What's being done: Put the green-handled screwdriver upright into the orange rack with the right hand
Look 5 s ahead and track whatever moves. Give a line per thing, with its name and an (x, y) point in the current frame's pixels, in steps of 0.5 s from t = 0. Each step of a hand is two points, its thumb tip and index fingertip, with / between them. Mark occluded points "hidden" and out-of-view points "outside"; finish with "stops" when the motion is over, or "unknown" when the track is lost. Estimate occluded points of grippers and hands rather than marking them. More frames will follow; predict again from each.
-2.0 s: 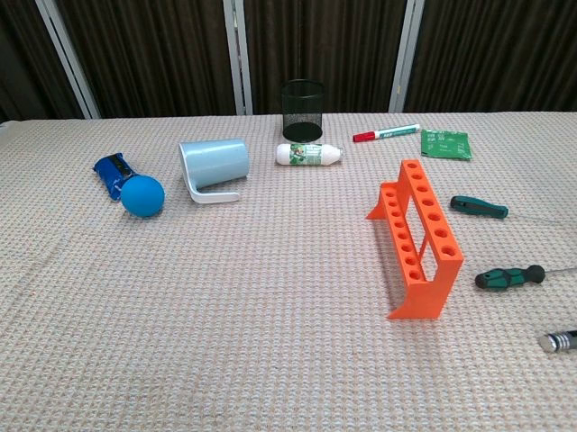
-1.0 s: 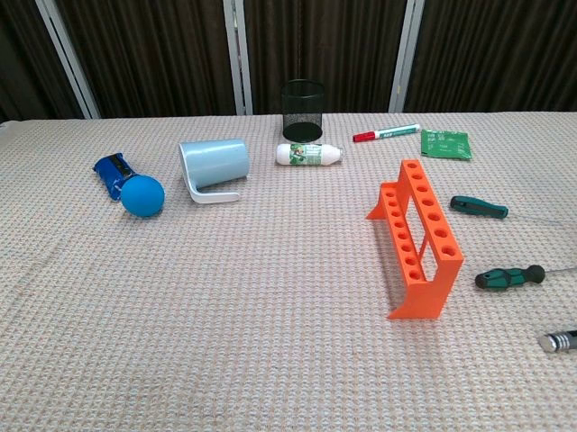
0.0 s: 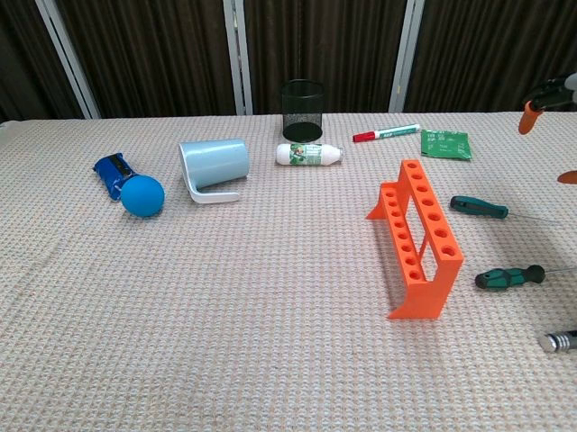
green-handled screwdriver: (487, 209) (487, 209) (487, 209) (487, 209) (488, 211) (487, 211) (487, 211) (487, 211) (483, 204) (474, 176) (474, 124)
right robot hand: (559, 179)/(523, 132) (509, 185)/(480, 155) (479, 201)/(455, 181) (480, 212)/(458, 195) (486, 217)/(466, 202) (486, 217)/(464, 197) (482, 220)/(463, 202) (483, 221)/(467, 204) (479, 214)/(468, 198) (471, 180)/(463, 164) (472, 116)/(468, 107)

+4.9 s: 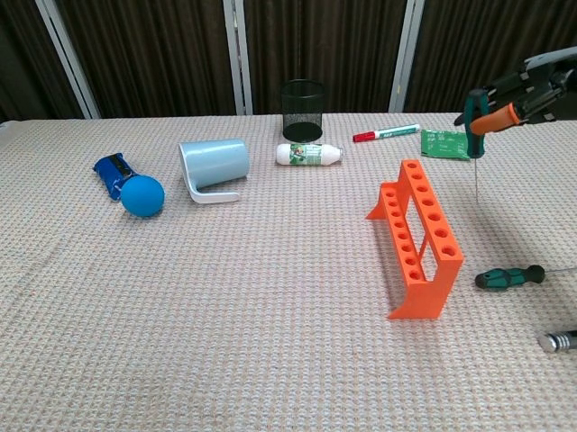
green-handled screwdriver: (475, 135) (471, 80) (443, 78) (435, 85) (429, 91) (429, 94) (440, 91) (436, 103) (431, 131) (428, 147) (421, 157)
right robot hand: (472, 128)/(469, 117) (471, 70)/(464, 65) (443, 70)/(436, 64) (434, 77)/(429, 71) (428, 84)/(422, 76) (429, 86)/(423, 80) (439, 83)/(434, 76) (435, 95)/(430, 87) (431, 123)/(426, 113) (426, 141)/(423, 126) (427, 149)/(419, 129)

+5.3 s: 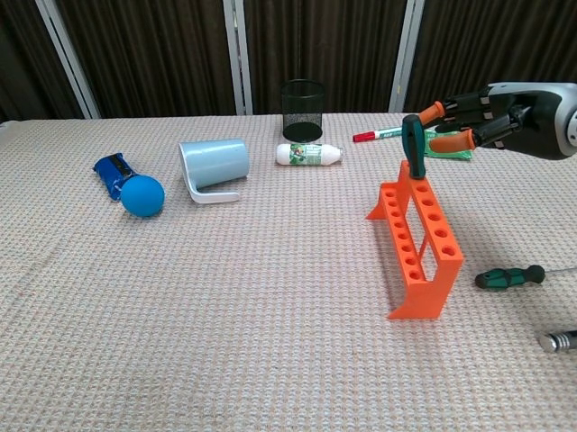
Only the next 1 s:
right robot hand: (431, 145)/(417, 121) (471, 115)/(453, 86) (575, 108)/(572, 75)

